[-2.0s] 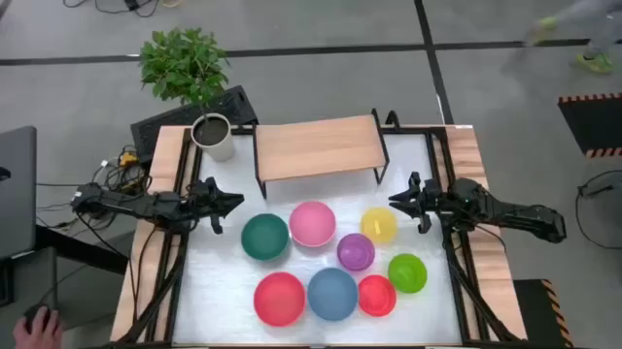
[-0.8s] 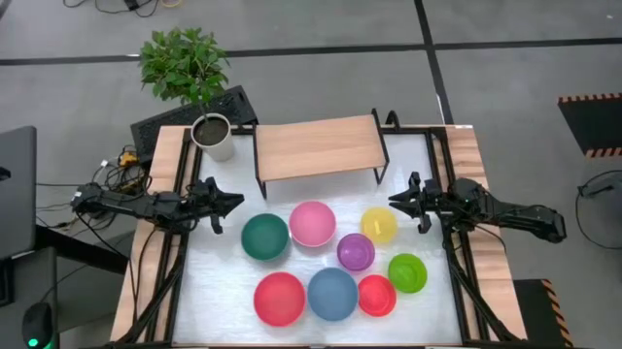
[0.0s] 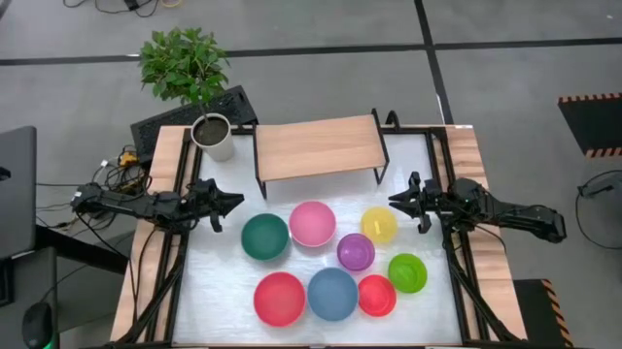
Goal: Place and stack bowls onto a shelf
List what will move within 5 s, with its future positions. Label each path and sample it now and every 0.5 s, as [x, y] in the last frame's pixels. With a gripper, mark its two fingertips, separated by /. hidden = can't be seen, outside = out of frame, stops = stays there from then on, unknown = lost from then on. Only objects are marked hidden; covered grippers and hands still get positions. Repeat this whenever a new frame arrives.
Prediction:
pink bowl: [312, 224] [312, 224] [312, 224] [312, 224] [312, 224] [312, 224] [307, 221] [305, 220] [309, 220] [310, 228] [351, 153]
robot's left gripper: [241, 196]/[242, 197] [238, 188]/[238, 189] [225, 170]/[224, 171] [220, 164]/[219, 164] [224, 168]/[223, 168] [230, 173]/[229, 174] [233, 178]/[232, 178] stops
robot's right gripper: [389, 204]/[388, 199] [391, 192]/[390, 188] [398, 188]/[395, 187] [402, 161]/[399, 158] [345, 206]/[348, 203] [336, 227]/[343, 222] [330, 224]/[339, 219] [327, 213]/[336, 209] [325, 219]/[333, 215] [325, 221]/[325, 221] [372, 143]/[373, 142]

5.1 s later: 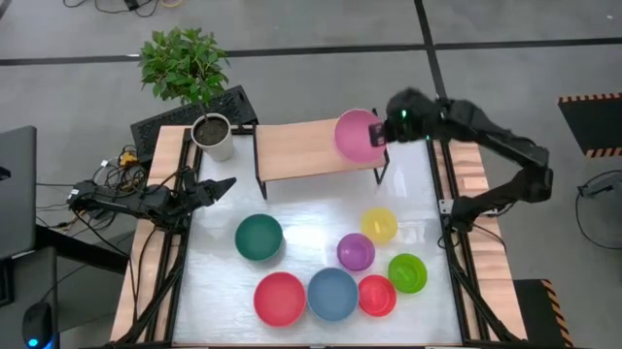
robot's right gripper: [380, 130]/[381, 130] [374, 123]/[375, 122] [375, 124]/[375, 124] [376, 126]/[377, 126] [372, 124]/[379, 121] [396, 124]/[405, 121] [400, 194]/[409, 190] [394, 219]/[402, 215] [392, 222]/[401, 219] [390, 221]/[394, 220] [388, 226]/[389, 226]

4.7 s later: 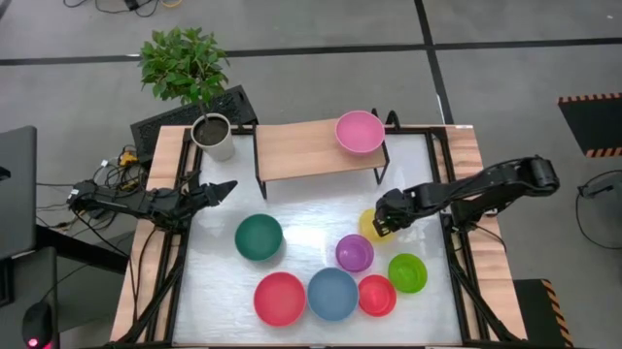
yellow bowl: [377, 226] [373, 223] [336, 194] [306, 171] [295, 158] [296, 152] stops
robot's right gripper: [389, 225]/[393, 223] [384, 216]/[385, 216] [353, 181]/[353, 181] [312, 156]/[312, 156] [305, 147]/[305, 147] [309, 139]/[311, 137] [306, 132]/[312, 127] [345, 152]/[351, 145] [375, 197]/[382, 188] [376, 241]/[384, 232] [362, 250]/[371, 239]

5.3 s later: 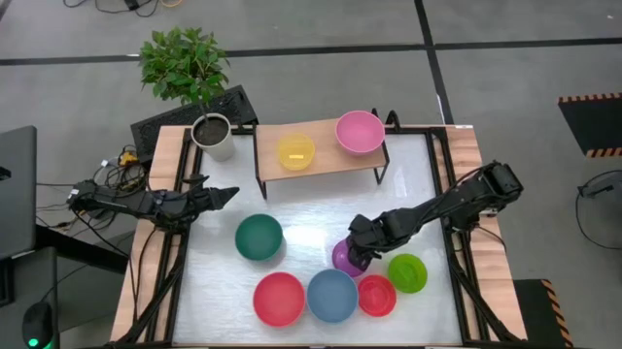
purple bowl: [351, 258] [351, 258] [346, 243] [340, 228] [310, 172] [291, 140] [295, 142] stops
robot's right gripper: [361, 250]/[369, 239] [360, 248]/[366, 240] [360, 246]/[360, 246] [352, 218]/[352, 218] [324, 160]/[324, 159] [306, 133]/[307, 133] [309, 131]/[310, 131] [309, 133]/[312, 131] [302, 118]/[309, 114] [306, 126]/[307, 125] [306, 136]/[307, 136]

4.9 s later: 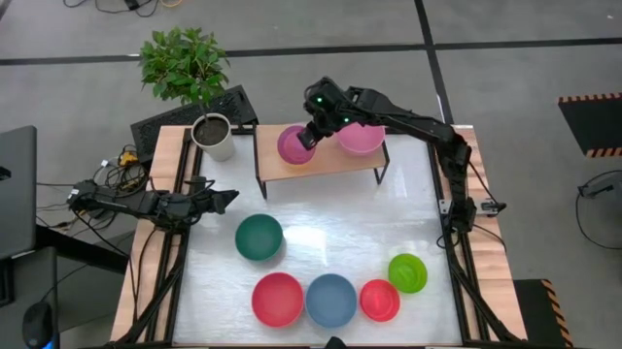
lime green bowl: [407, 273] [407, 273] [407, 273] [407, 273] [407, 273] [407, 273] [408, 273] [410, 270] [398, 243] [364, 218] [328, 170]
robot's right gripper: [305, 135]/[305, 135] [308, 130]/[308, 130] [308, 127]/[308, 126] [363, 163]/[364, 162] [396, 221]/[402, 219] [417, 260]/[430, 256] [419, 268]/[430, 264] [425, 263]/[425, 263] [412, 239]/[413, 238] [375, 212]/[376, 212] [340, 158]/[340, 157]

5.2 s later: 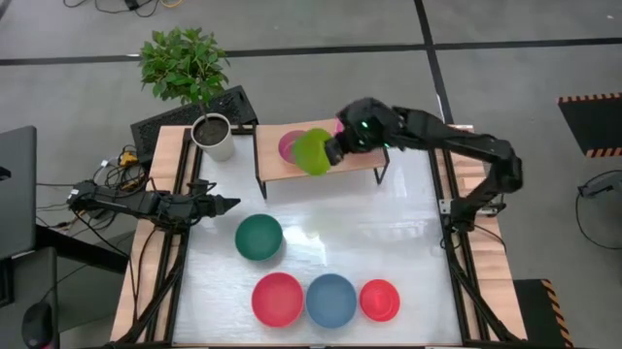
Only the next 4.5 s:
lime green bowl: [314, 151] [295, 136] [299, 136] [302, 136] [300, 140] [298, 144] stops
robot's right gripper: [325, 143]/[326, 143] [306, 128]/[307, 128] [313, 130]/[313, 130] [314, 128]/[314, 128] [308, 132]/[310, 131] [305, 131]/[310, 128] [310, 119]/[314, 115] [343, 100]/[347, 97] [356, 106]/[361, 102] [356, 115]/[361, 111]

